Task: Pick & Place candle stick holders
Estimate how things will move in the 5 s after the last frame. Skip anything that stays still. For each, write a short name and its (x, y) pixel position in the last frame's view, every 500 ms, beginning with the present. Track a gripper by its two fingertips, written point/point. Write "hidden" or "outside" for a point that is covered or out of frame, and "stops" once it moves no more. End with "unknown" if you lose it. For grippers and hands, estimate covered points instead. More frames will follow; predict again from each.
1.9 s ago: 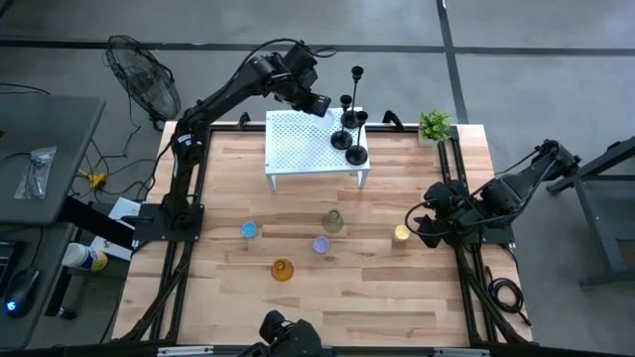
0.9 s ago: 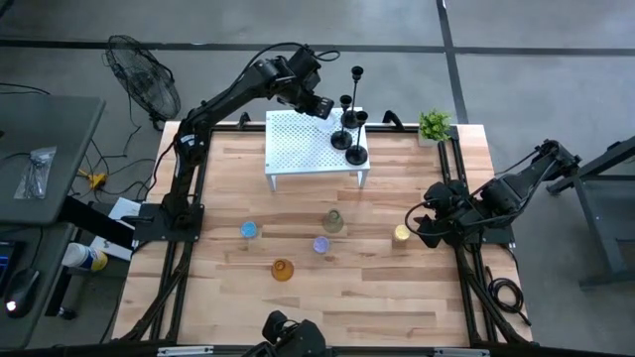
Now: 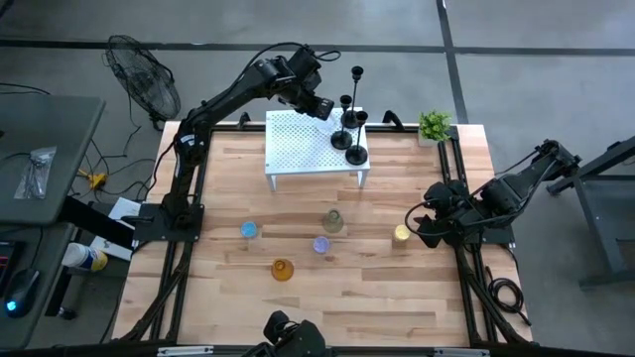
robot's left gripper: (318, 112)/(321, 113) (317, 110)/(324, 113) (311, 95)/(318, 98) (288, 114)/(293, 121) (285, 143)/(290, 151) (269, 178)/(274, 185) (268, 219)/(273, 226) (272, 243)/(276, 251) (274, 249)/(277, 258) (274, 256)/(276, 264) (275, 257)/(278, 266)
robot's right gripper: (415, 218)/(424, 205) (415, 218)/(424, 205) (415, 218)/(424, 206) (415, 218)/(424, 206) (416, 219)/(425, 206) (416, 219)/(425, 206) (417, 219)/(425, 206) (422, 212)/(427, 197) (419, 228)/(420, 213) (411, 238)/(411, 225) (411, 238)/(411, 225)

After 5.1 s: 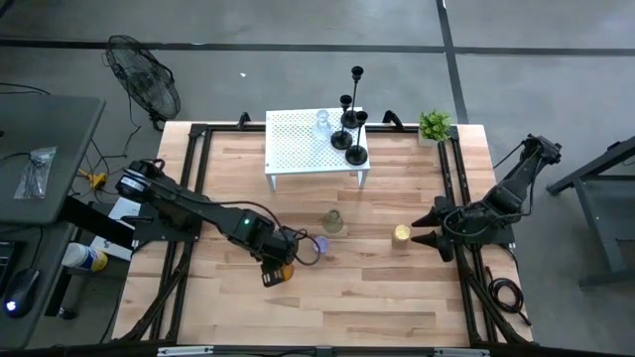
amber glass candle holder: (283, 270) (283, 270) (282, 271) (287, 268) (296, 235) (300, 189) (306, 164) (316, 154) (323, 146) stops
robot's left gripper: (276, 257)/(278, 266) (278, 260)/(280, 269) (279, 265)/(279, 267) (280, 264)/(280, 265) (291, 227)/(292, 228) (292, 178)/(293, 178) (294, 146)/(295, 146) (311, 140)/(312, 140) stops

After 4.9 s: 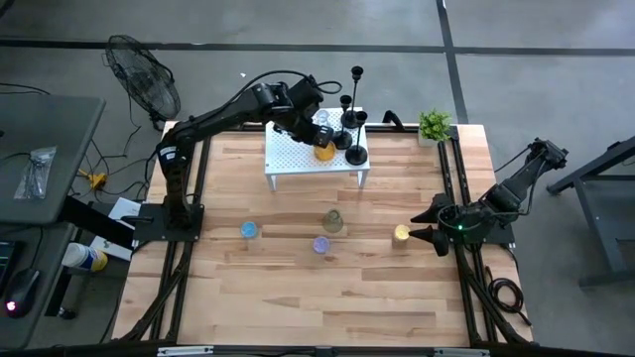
robot's left gripper: (316, 141)/(317, 141) (312, 136)/(313, 136) (311, 138)/(312, 138) (312, 138)/(313, 138) (313, 140)/(314, 140) (312, 139)/(316, 140) (314, 134)/(319, 135) (308, 126)/(315, 129) (288, 132)/(295, 136) (301, 165)/(304, 173) (312, 212)/(313, 221)

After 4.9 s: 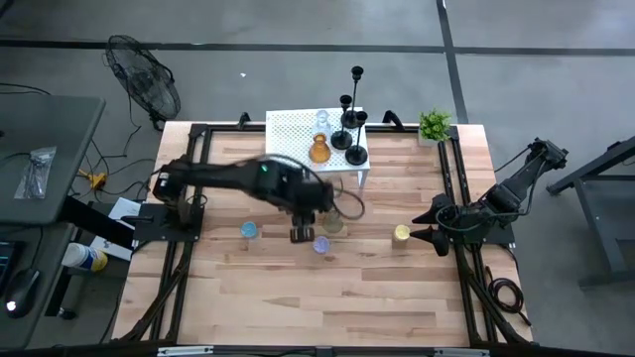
green glass candle holder: (333, 221) (333, 221) (333, 221) (333, 221) (333, 221) (333, 221) (333, 221) (333, 221) (333, 221) (333, 221) (320, 214)
robot's left gripper: (312, 205)/(312, 214) (312, 230)/(313, 238) (311, 224)/(313, 231) (316, 215)/(317, 224) (321, 211)/(322, 225) (331, 210)/(332, 225) (338, 211)/(339, 225) (338, 212)/(339, 222) (338, 213)/(339, 221) (339, 213)/(340, 221) (330, 210)/(331, 219)

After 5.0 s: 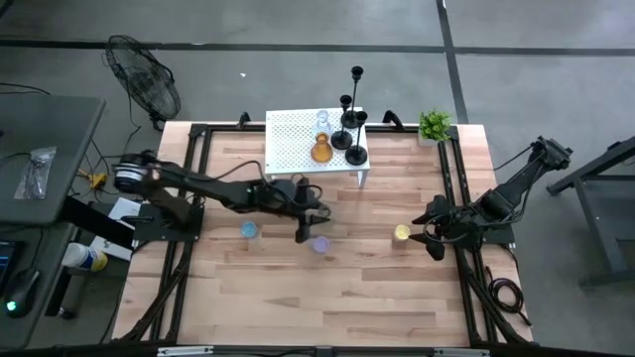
green glass candle holder: (320, 214) (297, 184) (289, 138) (293, 125) (299, 119) (298, 110) (298, 108) (302, 114) stops
robot's left gripper: (330, 210)/(331, 219) (305, 175)/(308, 184) (290, 125)/(295, 132) (295, 110)/(301, 116) (300, 102)/(306, 109) (299, 100)/(305, 106) (302, 95)/(306, 102) (305, 99)/(308, 107) stops

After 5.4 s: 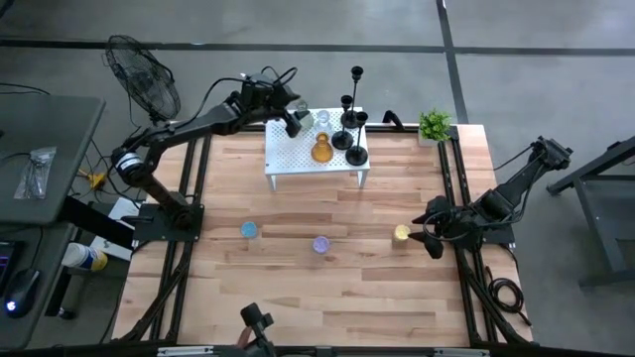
yellow candle: (401, 235) (401, 235) (401, 235) (401, 235) (401, 235) (401, 235) (401, 236) (398, 237) (389, 233) (377, 222) (367, 203)
robot's left gripper: (300, 96)/(309, 110) (285, 100)/(293, 117) (269, 103)/(277, 119) (267, 106)/(275, 123) (267, 106)/(275, 122) (267, 106)/(275, 122) (267, 106)/(275, 122) (267, 106)/(275, 122) (267, 106)/(276, 123) (278, 122)/(280, 138) (284, 144)/(286, 151)
robot's right gripper: (408, 235)/(412, 222) (420, 250)/(424, 234) (418, 250)/(424, 232) (408, 251)/(415, 235) (402, 245)/(410, 228) (395, 240)/(404, 224) (395, 243)/(401, 229) (394, 243)/(399, 231) (386, 247)/(389, 235) (367, 231)/(369, 217) (355, 210)/(358, 195)

